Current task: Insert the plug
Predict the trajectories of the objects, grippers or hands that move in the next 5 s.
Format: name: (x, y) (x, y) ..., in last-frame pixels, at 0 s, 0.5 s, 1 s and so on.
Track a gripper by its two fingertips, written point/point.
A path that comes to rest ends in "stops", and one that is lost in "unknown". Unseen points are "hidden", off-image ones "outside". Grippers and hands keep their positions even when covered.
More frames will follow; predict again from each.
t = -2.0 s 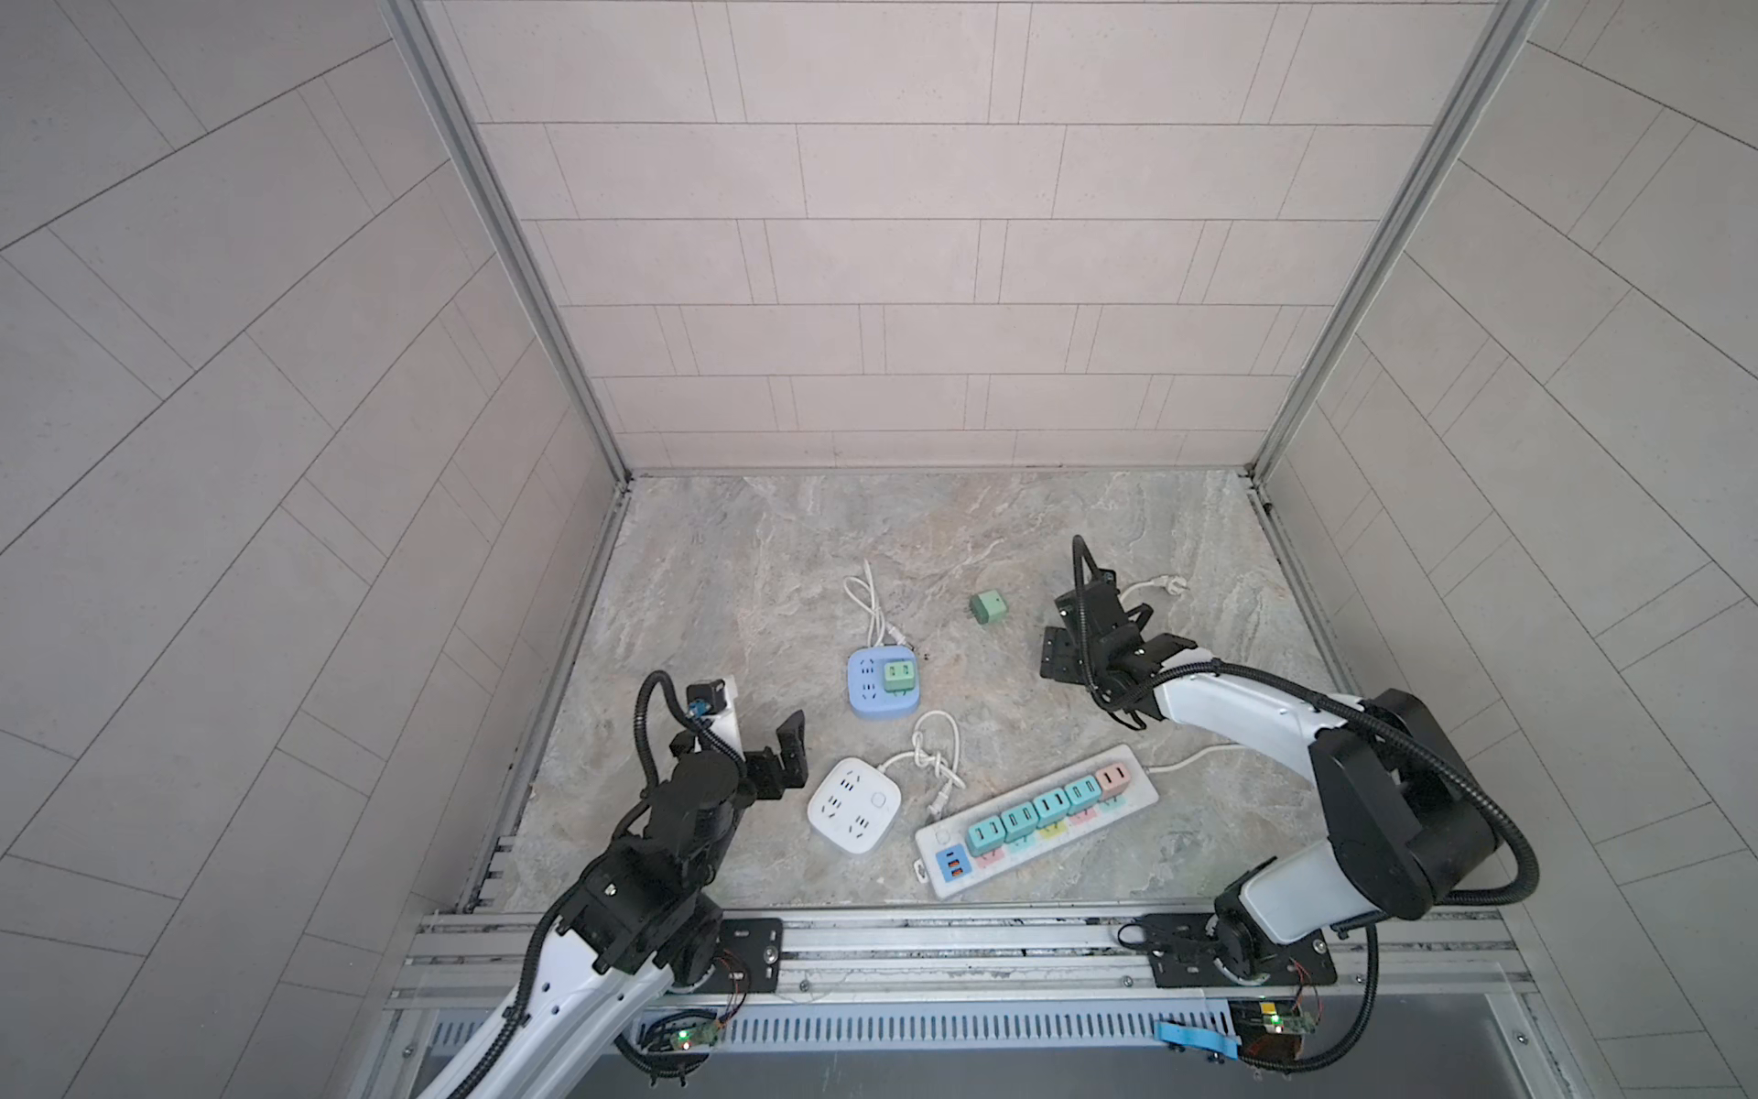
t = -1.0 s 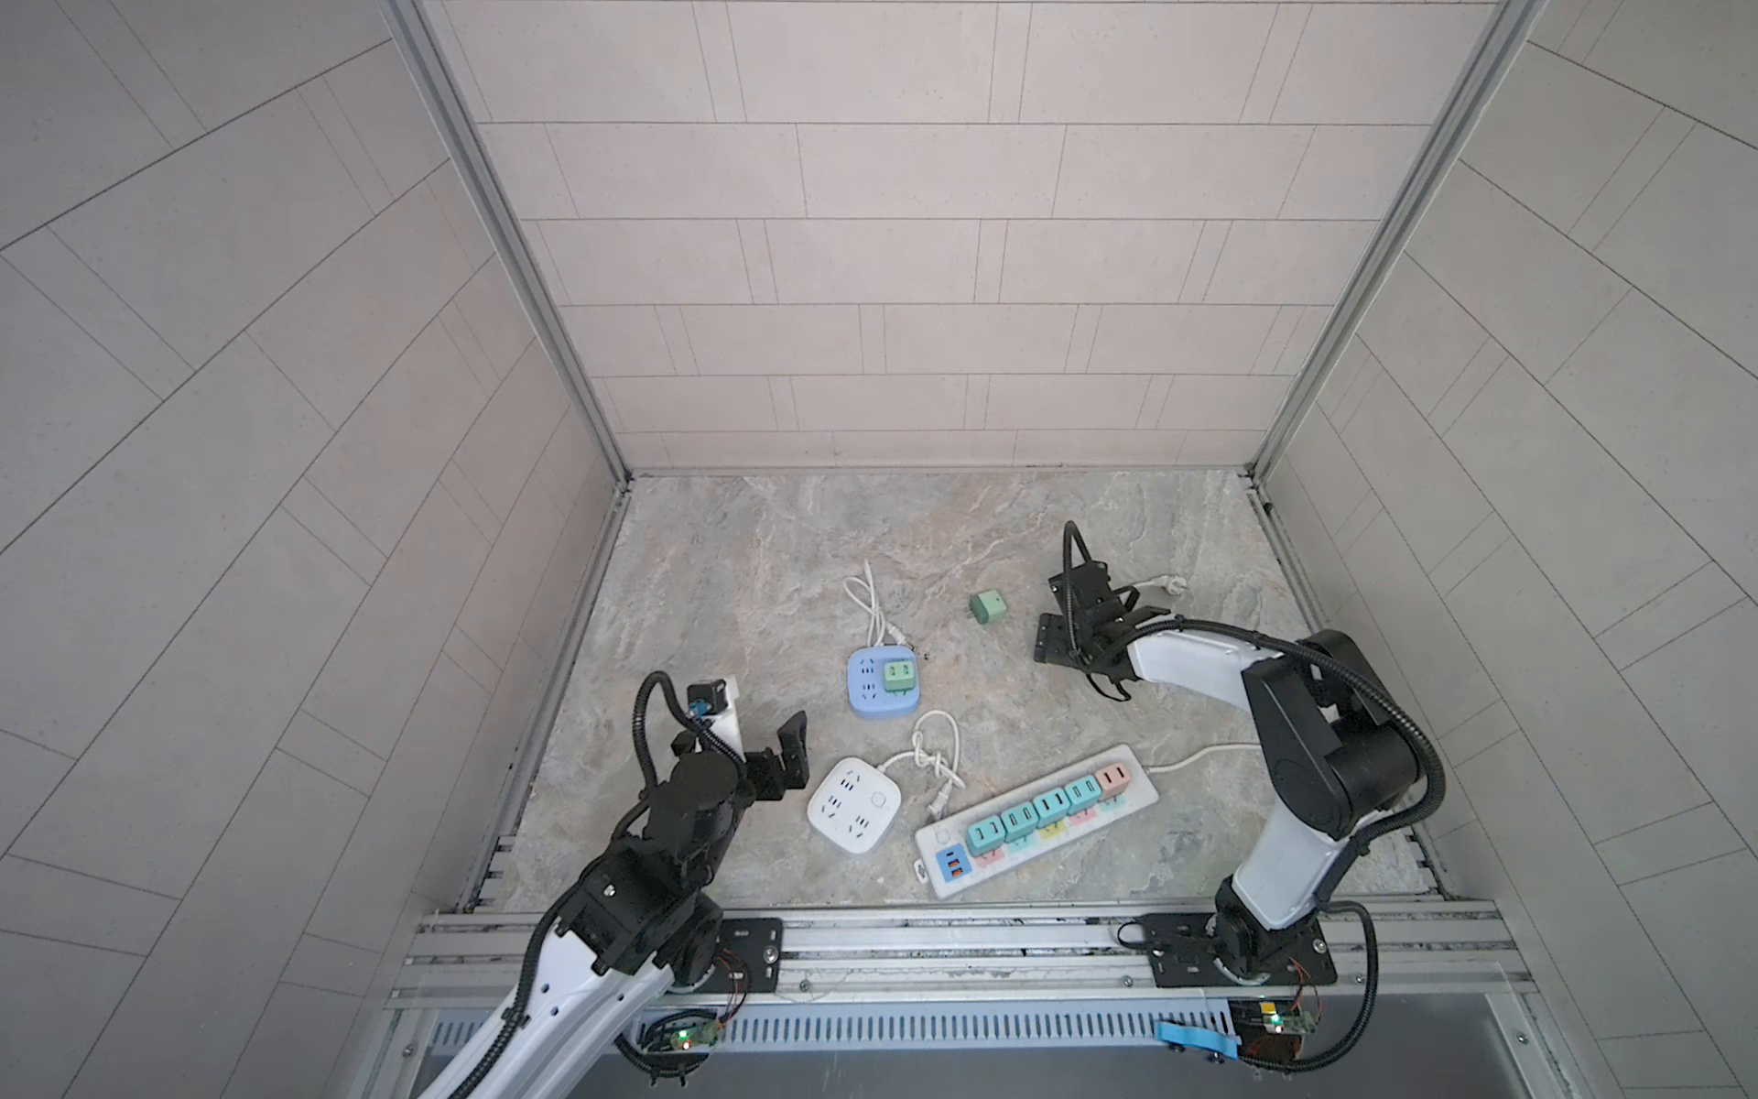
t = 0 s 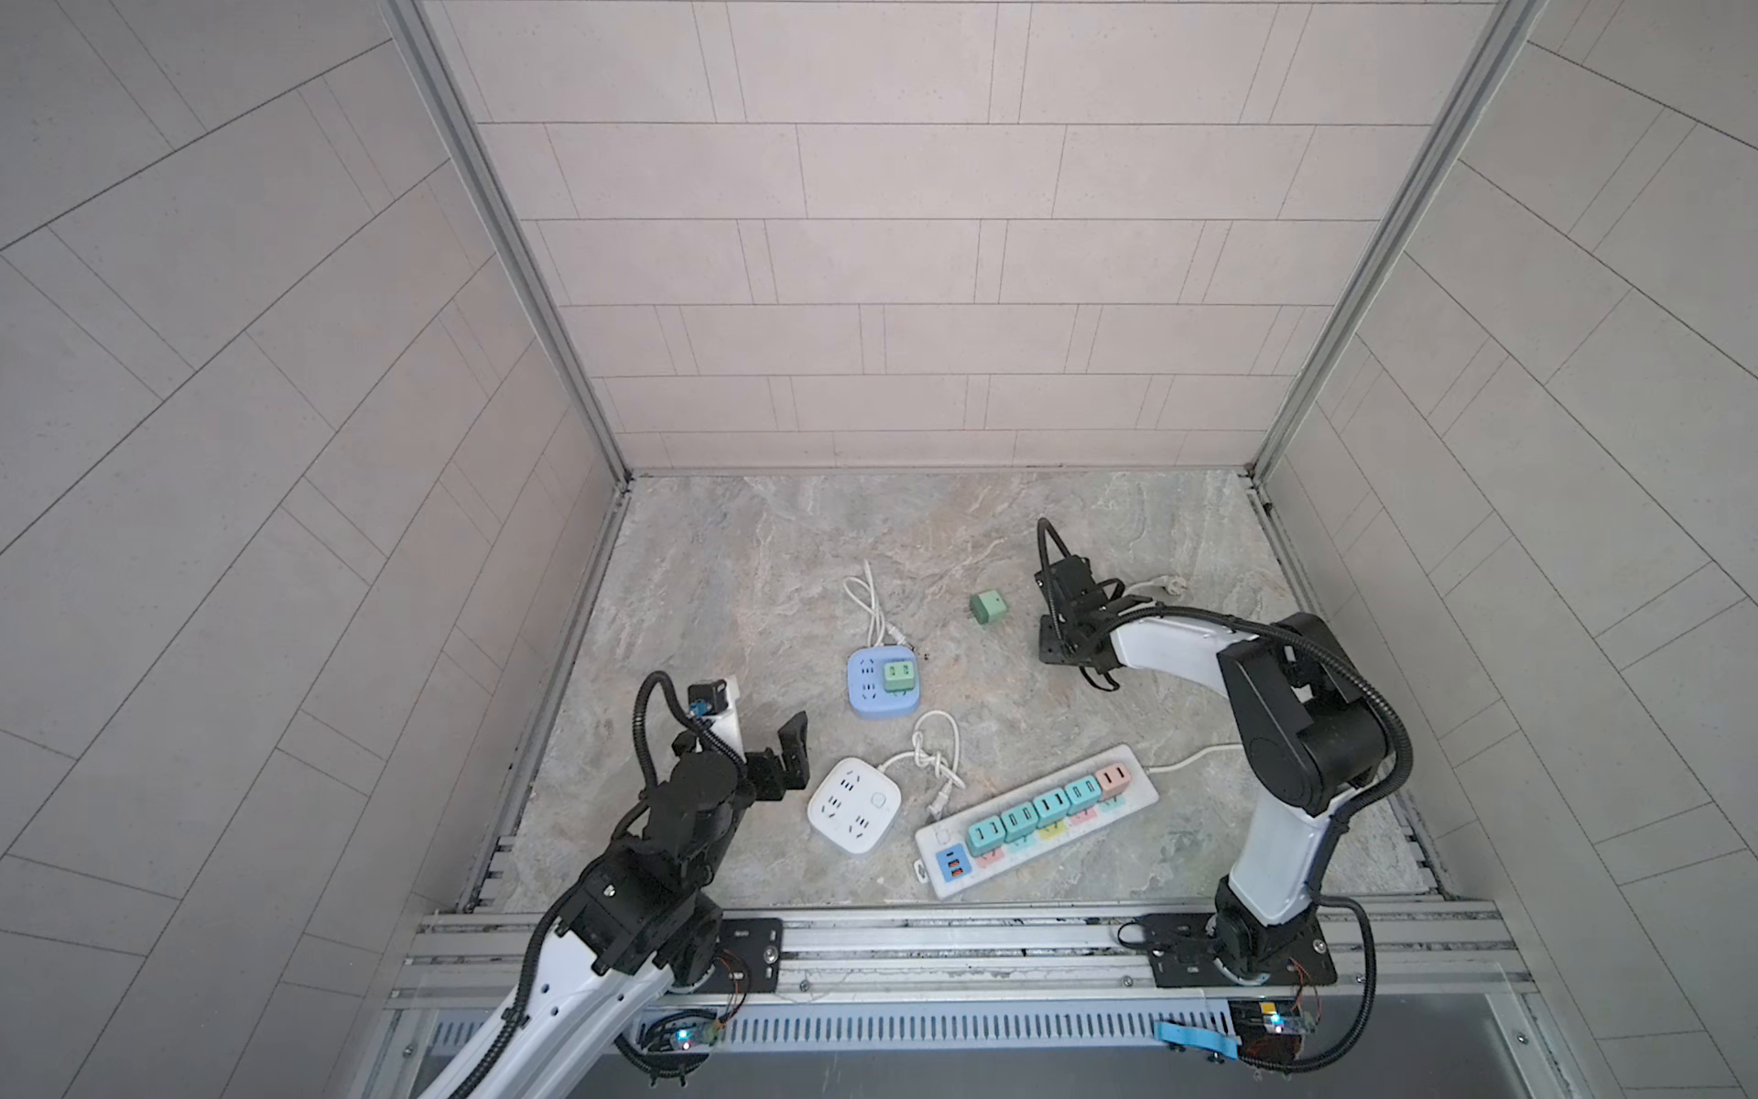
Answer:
green plug: hidden (1044, 615) (986, 690) (977, 705) (967, 721) (962, 731) (964, 731) (964, 731) (964, 731) (953, 706) hidden
left gripper: (733, 692)/(799, 712) (744, 687)/(813, 709) (810, 665)/(868, 687) (858, 686)/(904, 713) (905, 707)/(940, 740) (942, 720)/(966, 754) (961, 720)/(978, 750) (966, 723)/(981, 749) (970, 725)/(983, 747) (953, 695)/(972, 717) (904, 676)/(918, 701)
right gripper: (1041, 654)/(1052, 624) (1033, 629)/(1058, 610) (975, 703)/(997, 676) (971, 723)/(985, 690) (967, 744)/(974, 703) (965, 756)/(968, 712) (967, 758)/(970, 714) (967, 760)/(970, 714) (967, 761)/(970, 714) (981, 739)/(1019, 659) (1159, 632)/(1233, 635)

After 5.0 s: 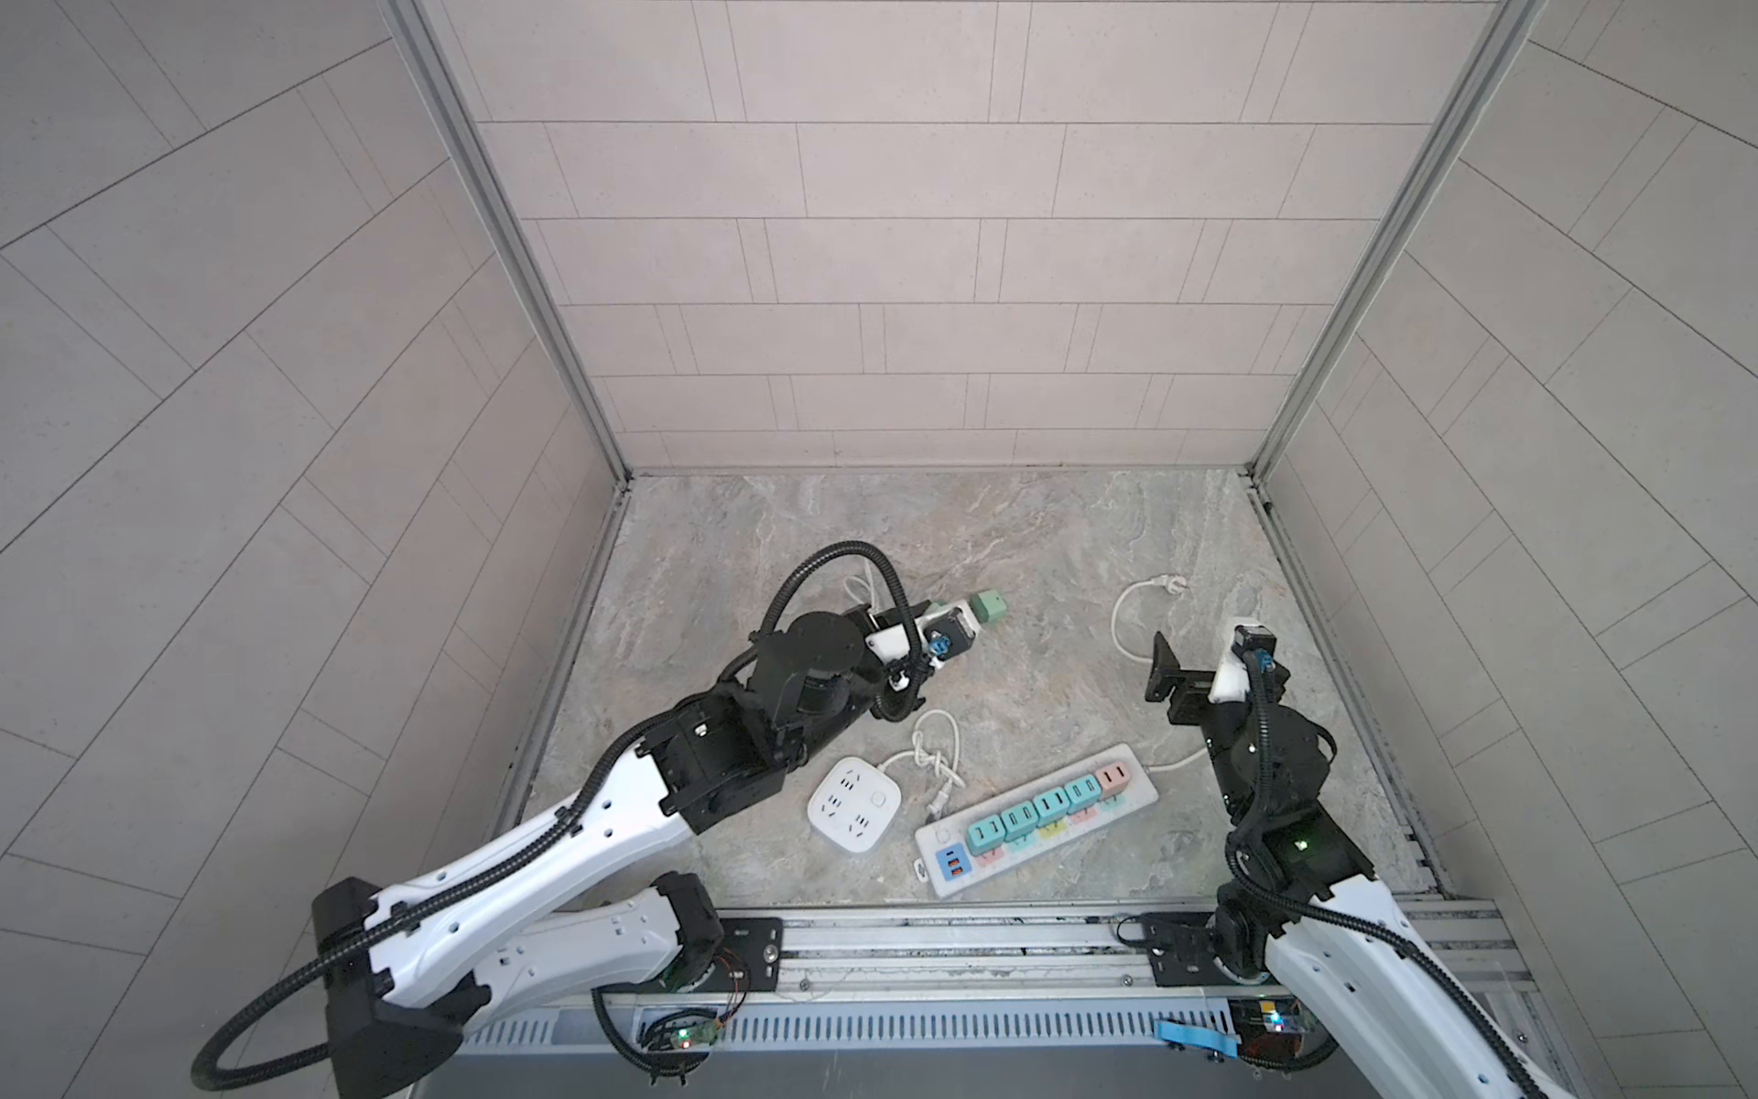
left gripper: (904, 676)/(918, 701) (904, 620)/(906, 648) (861, 664)/(861, 691) (862, 662)/(862, 690) (862, 662)/(862, 690) (865, 659)/(865, 687) (865, 659)/(865, 687) (865, 659)/(865, 687) (865, 662)/(865, 690) (867, 655)/(868, 690) (852, 603)/(872, 634)
right gripper: (1159, 632)/(1233, 635) (1183, 654)/(1252, 670) (1204, 662)/(1270, 691) stops

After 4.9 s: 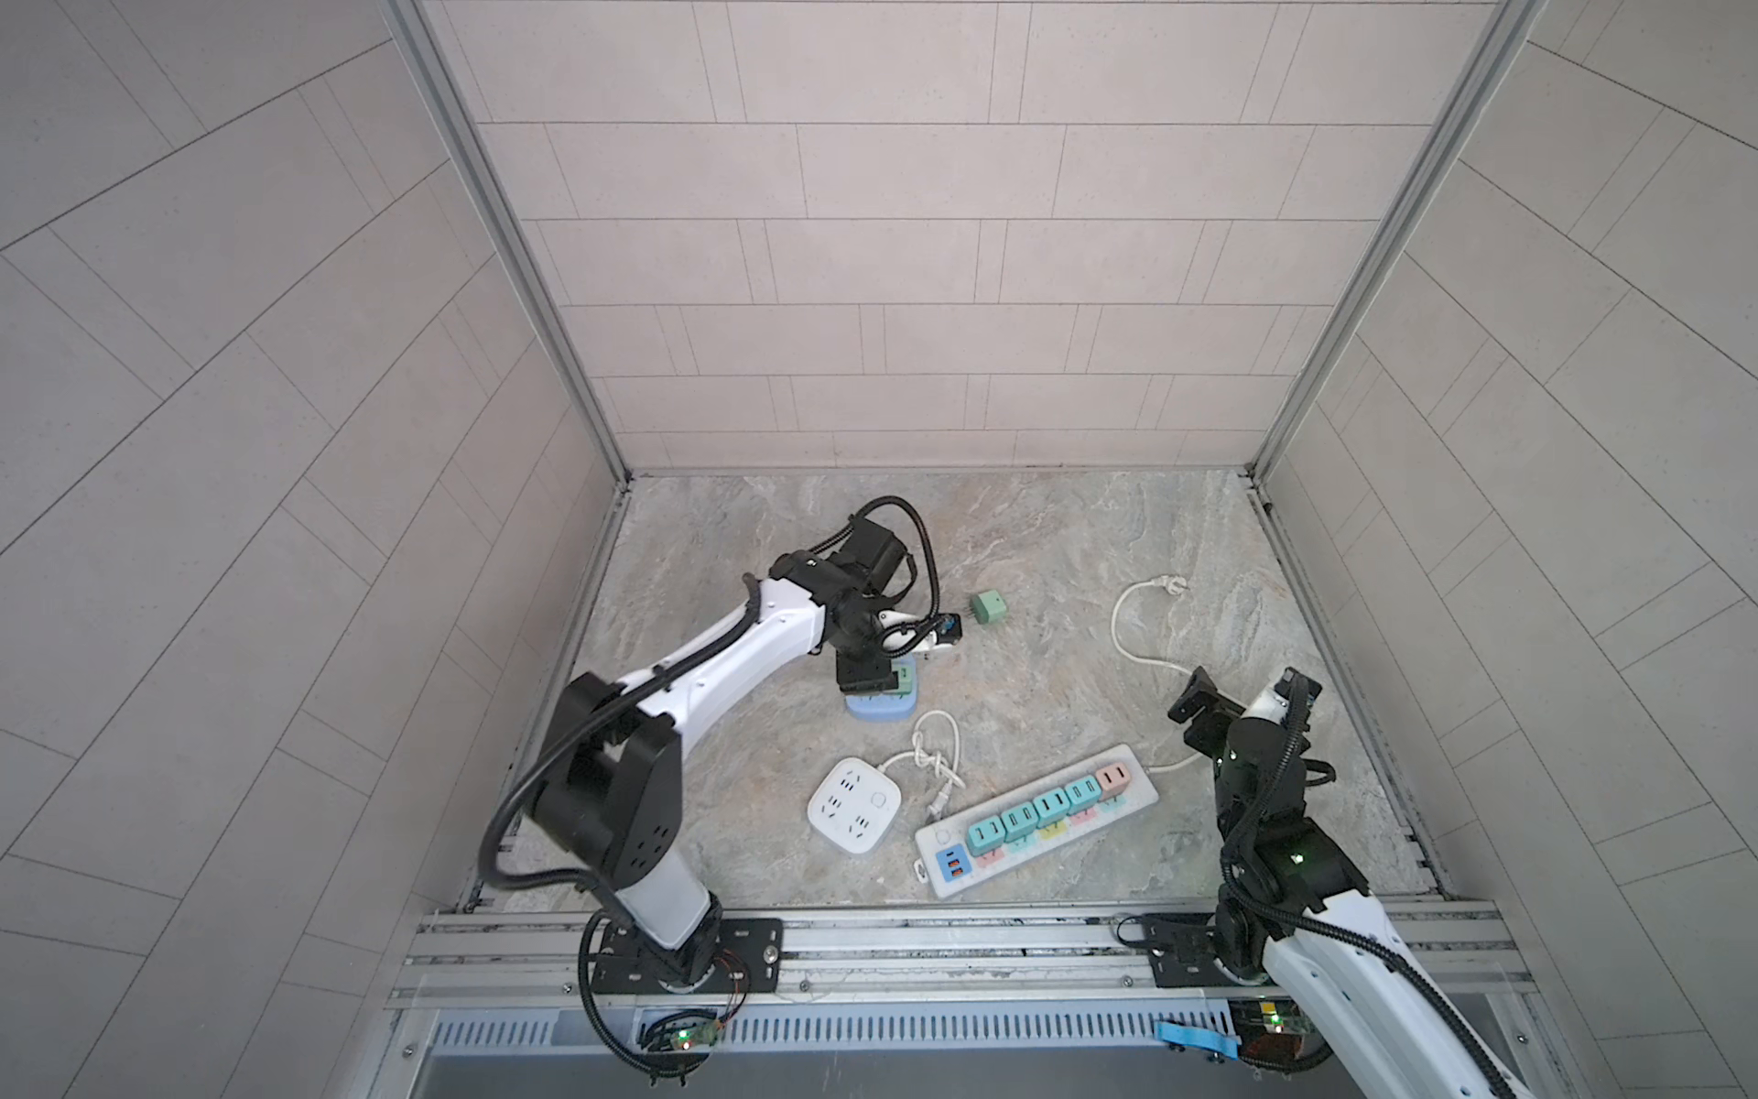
left gripper: (868, 648)/(871, 690) (812, 517)/(873, 524) (782, 627)/(848, 625) (732, 655)/(800, 645) (682, 690)/(748, 674) (678, 695)/(744, 678) (681, 697)/(749, 681) (687, 698)/(754, 683) (694, 698)/(760, 684) (695, 688)/(757, 670) (715, 675)/(775, 662)
right gripper: (1200, 665)/(1266, 692) (1200, 664)/(1266, 692) (1198, 657)/(1266, 690) (1082, 582)/(1148, 582) (984, 590)/(1017, 543) (955, 596)/(990, 559) (966, 618)/(991, 580) (974, 624)/(993, 589) (980, 624)/(994, 593) (984, 628)/(998, 598) (986, 650)/(1000, 618)

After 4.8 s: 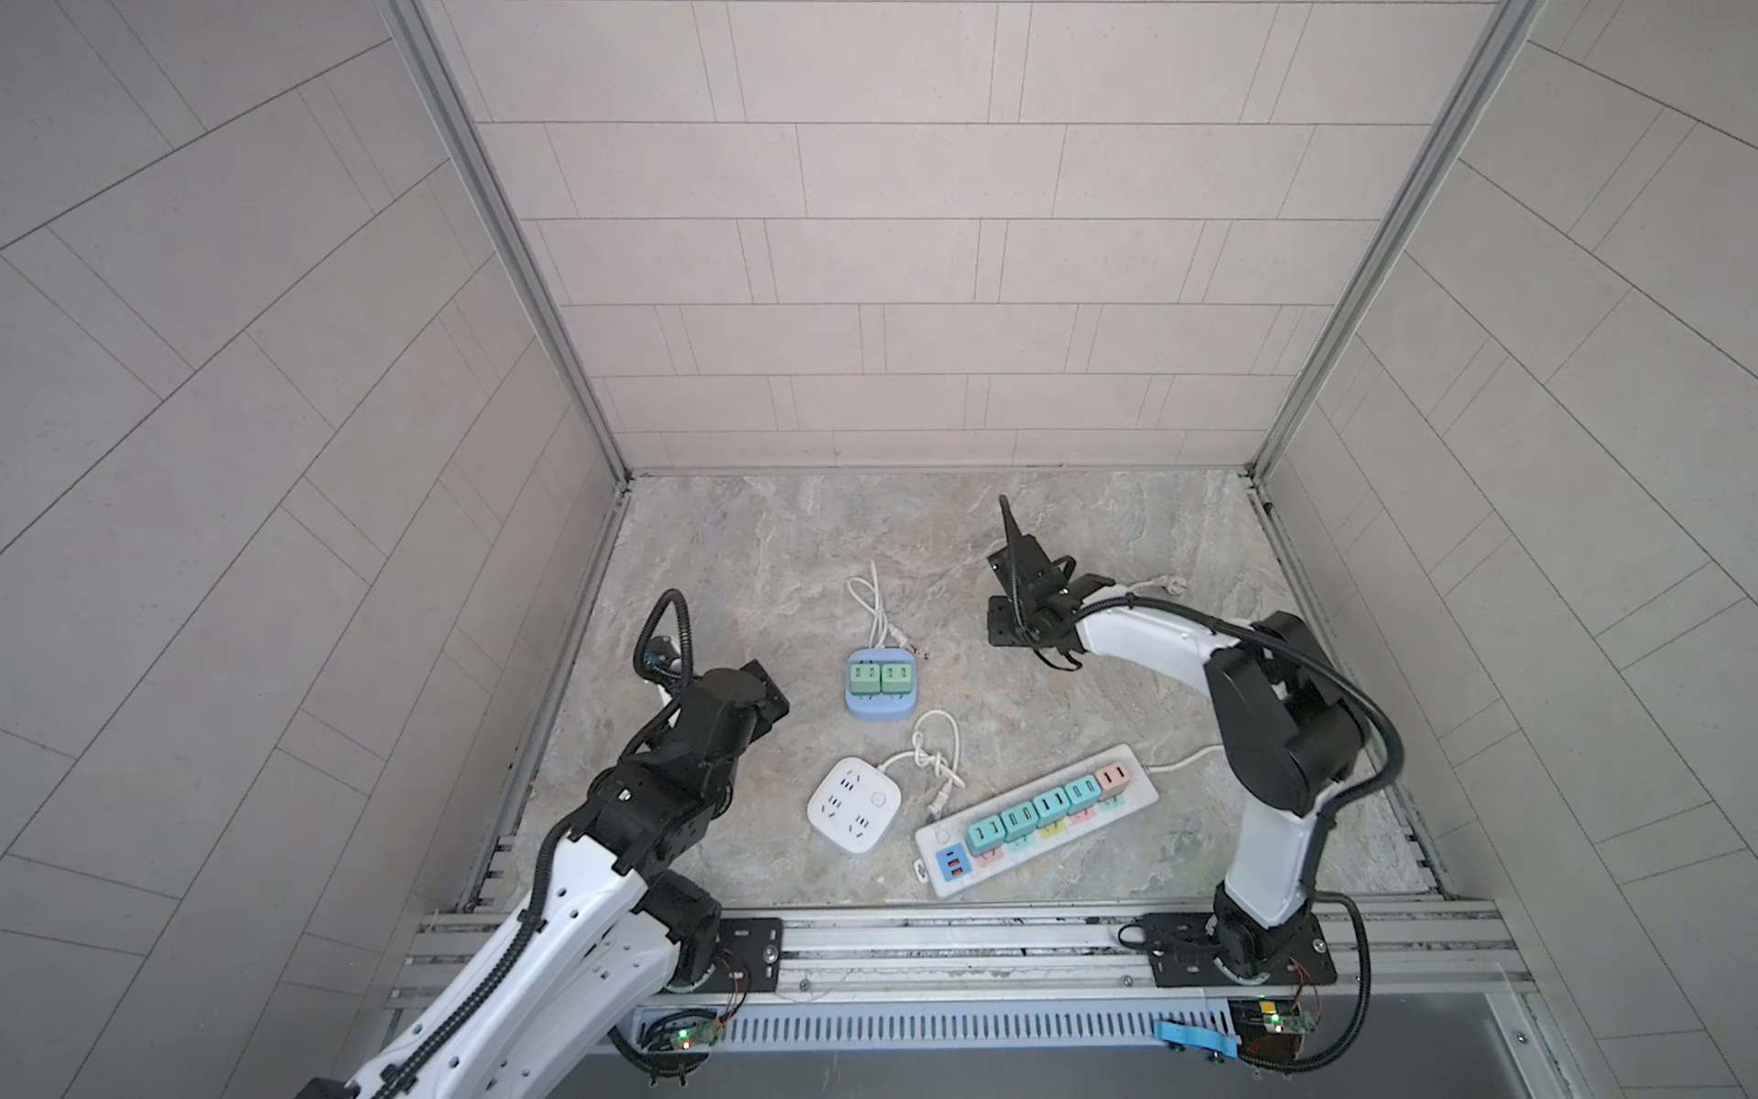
green plug: hidden hidden (967, 692) (965, 699) (961, 706) (961, 705) (970, 699) (954, 649) hidden hidden hidden
left gripper: (695, 679)/(755, 659) (755, 668)/(814, 668) (816, 657)/(874, 676) (894, 682)/(935, 717) (926, 684)/(962, 713) (952, 691)/(977, 718) (962, 686)/(984, 711) (950, 638)/(970, 660) (919, 635)/(928, 661) (876, 703)/(879, 731) (859, 767)/(855, 796)
right gripper: (992, 637)/(1005, 607) (975, 675)/(990, 640) (959, 712)/(975, 673) (959, 721)/(973, 680) (959, 728)/(966, 684) (958, 729)/(966, 681) (954, 735)/(973, 664) (1000, 722)/(1050, 649) (1111, 675)/(1182, 658) (1195, 662)/(1264, 690) (1196, 665)/(1264, 691)

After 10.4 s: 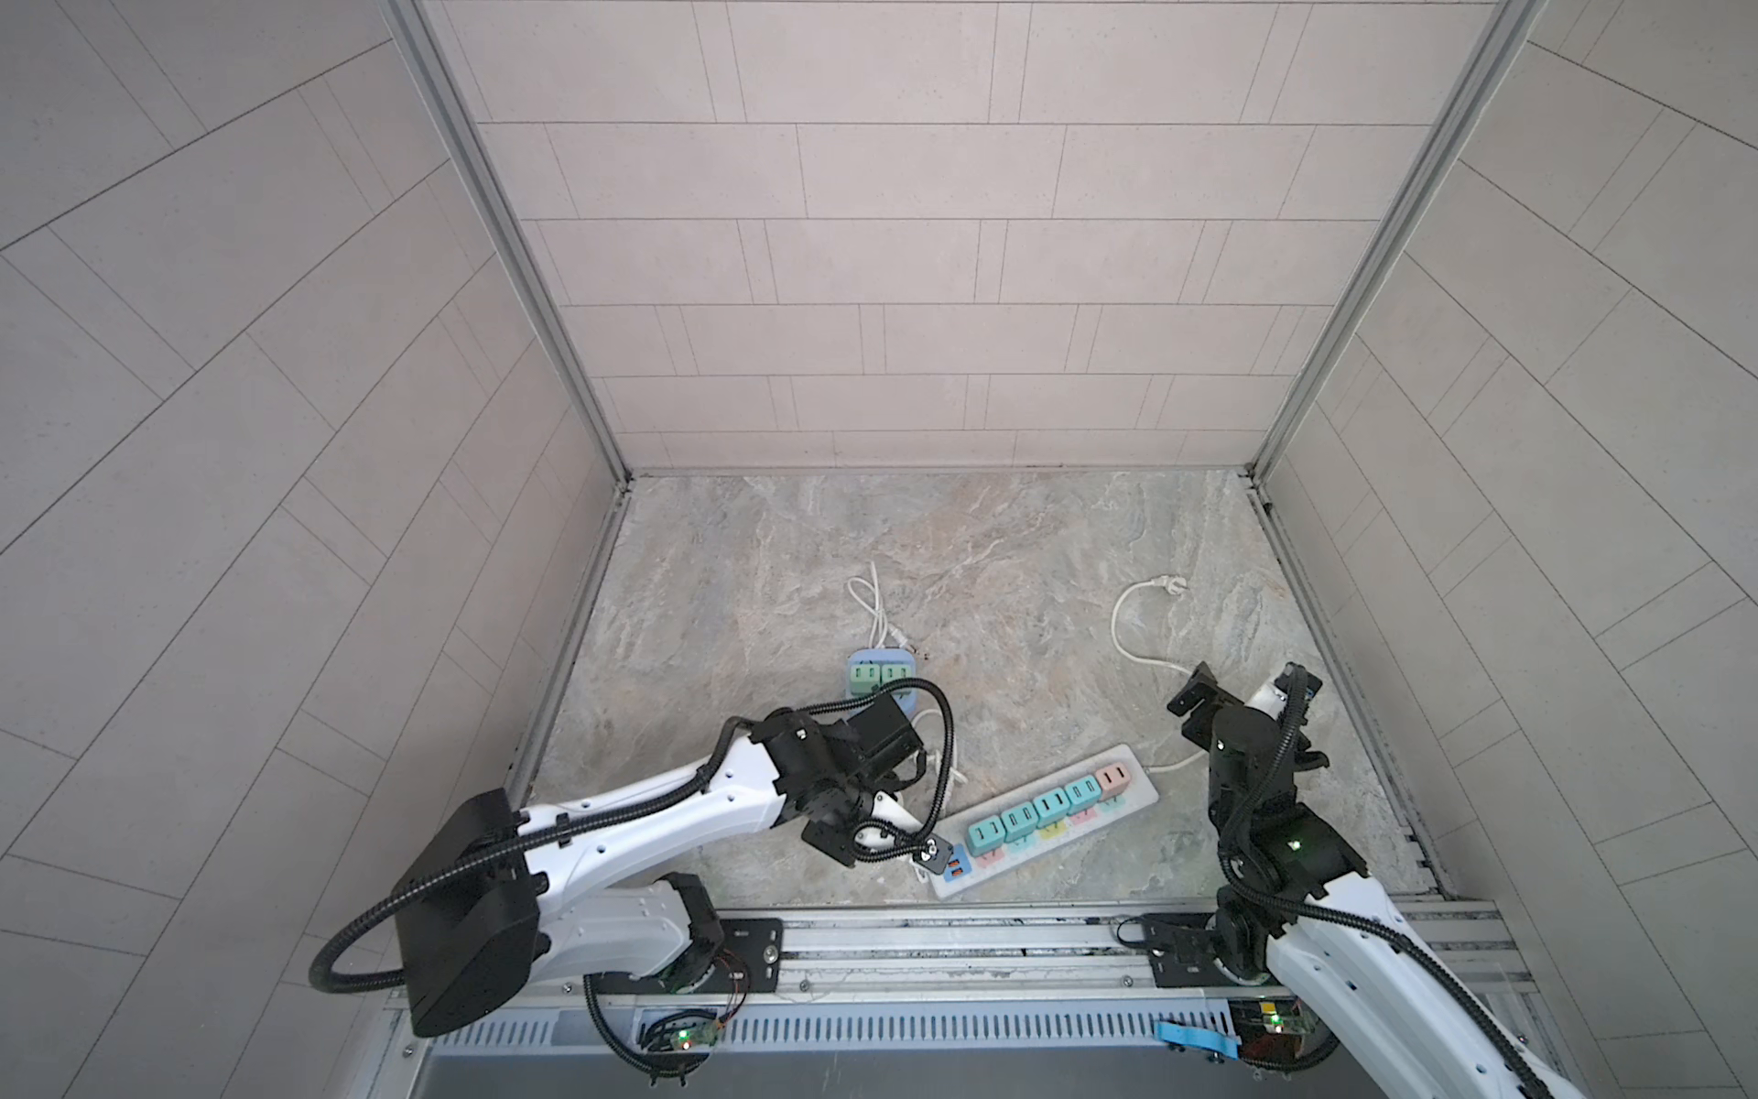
left gripper: (852, 824)/(840, 857) (854, 822)/(843, 854) (860, 816)/(849, 848) (866, 810)/(855, 841) (873, 806)/(862, 836) (877, 801)/(866, 835) (817, 691)/(843, 711) (713, 606)/(793, 604) (668, 658)/(755, 654) (675, 637)/(758, 632) (678, 613)/(761, 607)
right gripper: (1203, 662)/(1266, 692) (1203, 662)/(1266, 692) (1203, 662)/(1266, 692) (1203, 662)/(1266, 692) (1203, 662)/(1266, 692) (1203, 662)/(1266, 692) (1228, 623)/(1297, 656) (1233, 595)/(1316, 627) (1178, 622)/(1269, 640) (1152, 620)/(1240, 633) (1137, 624)/(1225, 635)

